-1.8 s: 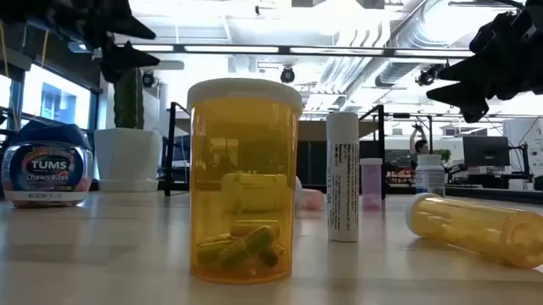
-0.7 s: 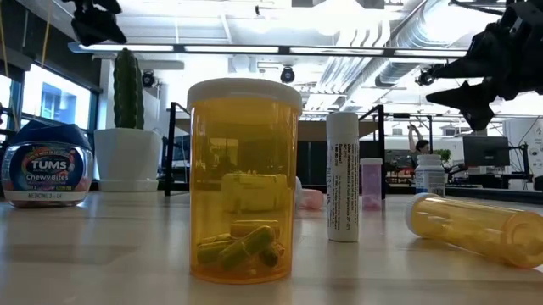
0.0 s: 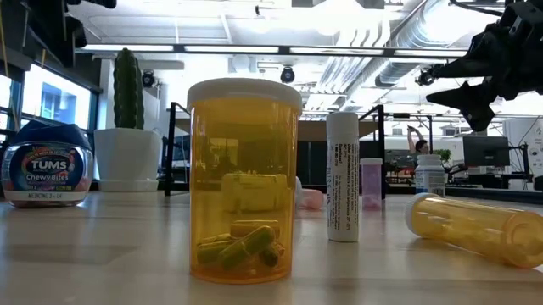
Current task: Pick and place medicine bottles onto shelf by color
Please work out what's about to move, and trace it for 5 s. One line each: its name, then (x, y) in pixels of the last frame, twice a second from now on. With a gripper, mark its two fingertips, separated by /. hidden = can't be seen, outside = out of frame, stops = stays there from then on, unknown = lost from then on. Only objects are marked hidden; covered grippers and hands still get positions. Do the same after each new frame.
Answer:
TUMS bottle with blue lid: (48, 164) (48, 164) (48, 164) (48, 164) (44, 164) (41, 164) (33, 155) (54, 124) (133, 85) (183, 65) (187, 73)
robot's left gripper: (67, 68)/(58, 44) (55, 78)/(49, 56) (73, 94)/(64, 78) (70, 112)/(53, 101) (61, 138)/(42, 135) (57, 156)/(34, 157) (45, 157)/(27, 155) (73, 101)/(58, 89) (159, 62)/(158, 55) (176, 61)/(179, 59) (183, 67)/(187, 67)
robot's right gripper: (432, 78)/(426, 99) (432, 78)/(426, 99) (432, 78)/(426, 99) (432, 78)/(426, 99) (432, 78)/(426, 99) (432, 78)/(426, 99) (432, 78)/(426, 99) (432, 77)/(426, 99) (431, 73)/(425, 96) (423, 80)/(421, 101) (419, 84)/(421, 103)

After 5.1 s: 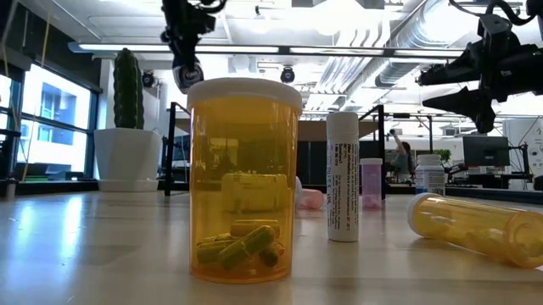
robot's left gripper: (186, 71)/(191, 71) (206, 92)/(211, 91) (209, 104)/(213, 102) (211, 107)/(216, 104) (218, 99)/(223, 96) (223, 72)/(230, 67) (234, 35)/(241, 22) (246, 0)/outside outside outside outside
robot's right gripper: (419, 84)/(421, 103) (419, 86)/(421, 105) (420, 86)/(421, 105) (420, 86)/(421, 105) (420, 86)/(421, 105) (419, 80)/(420, 99) (420, 63)/(418, 85) (431, 27)/(423, 50) (431, 25)/(424, 48) (426, 15)/(419, 39) (426, 17)/(420, 40)

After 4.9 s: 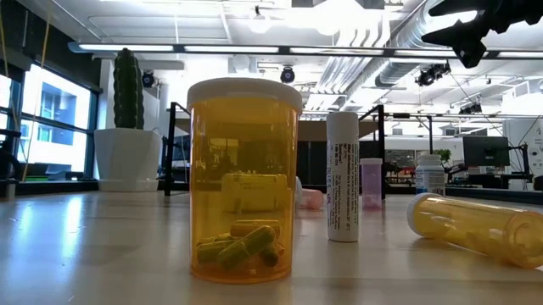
purple pill bottle: (371, 184) (371, 184) (371, 184) (371, 184) (371, 184) (371, 184) (371, 184) (371, 184) (372, 184) (355, 141) (334, 100)
robot's left gripper: outside outside (142, 12)/outside (140, 8)/outside (139, 7)/outside (145, 14)/outside (144, 14)/outside (144, 15)/outside (144, 15)/outside (143, 14)/outside (147, 19)/outside
robot's right gripper: (426, 17)/(420, 40) (424, 17)/(419, 42) outside/(391, 25) (390, 24)/(390, 44) (383, 76)/(381, 89) (371, 122)/(370, 129) (367, 151)/(365, 155) (368, 167)/(367, 168) (369, 167)/(369, 168) (353, 131)/(355, 135) (327, 80)/(330, 85)

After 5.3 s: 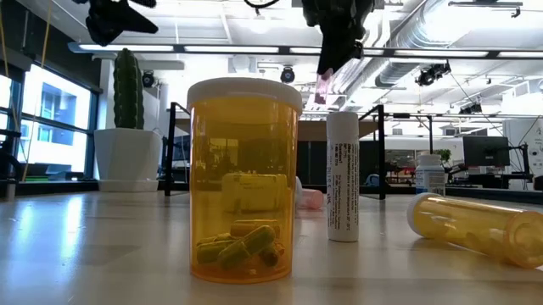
purple pill bottle: (323, 86) (338, 98) (344, 90) (344, 100) (342, 116) stops
robot's left gripper: (158, 32)/(157, 10) (167, 46)/(171, 28) (169, 52)/(175, 36) (169, 52)/(175, 36) (169, 52)/(175, 36) (169, 51)/(175, 34) (168, 51)/(173, 32) (167, 55)/(173, 31) (160, 47)/(160, 16) (107, 33)/outside (46, 61)/outside
robot's right gripper: (321, 75)/(323, 79) (336, 91)/(339, 92) (345, 86)/(348, 87) (346, 98)/(350, 99) (339, 110)/(342, 111) (340, 113)/(343, 114) (335, 109)/(342, 111) (334, 88)/(343, 91) (331, 48)/(343, 57) (322, 30)/(335, 43) (319, 20)/(332, 35)

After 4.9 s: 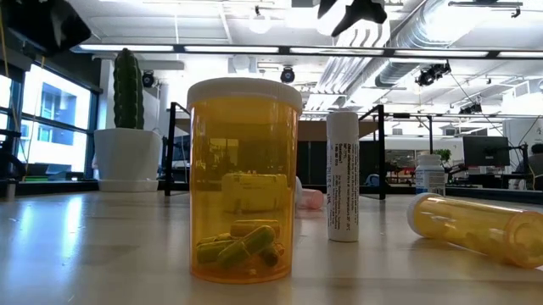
small amber pill bottle: hidden hidden hidden hidden hidden (2, 119) (112, 77) (178, 50) (202, 55) (209, 76) hidden
robot's left gripper: (52, 52)/outside outside outside outside outside (15, 133)/outside (138, 67)/(127, 54) (189, 46)/(187, 40) (203, 48)/(206, 44) (210, 83)/(214, 80) (202, 102)/(206, 101)
robot's right gripper: (319, 21)/(333, 36) (319, 20)/(332, 36) (319, 20)/(333, 36) (319, 20)/(333, 36) (319, 22)/(334, 37) (320, 22)/(334, 37) (324, 27)/(339, 40) (324, 30)/(339, 42) (329, 39)/(345, 47) (337, 51)/(351, 56) (339, 54)/(353, 58)

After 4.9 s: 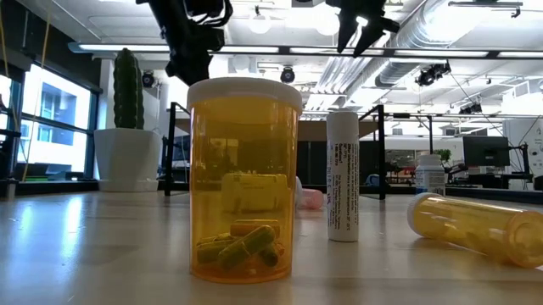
robot's left gripper: (204, 99)/(208, 98) (201, 104)/(204, 102) (198, 104)/(205, 102) (197, 83)/(204, 79) (184, 72)/(189, 62) (180, 51)/(181, 30) (158, 24)/outside (145, 13)/outside (148, 16)/outside stops
robot's right gripper: (339, 54)/(353, 59) (340, 54)/(353, 58) (338, 52)/(351, 58) (350, 39)/(362, 47) (372, 29)/(381, 41) (410, 19)/(422, 38) outside/(504, 25) outside outside outside outside

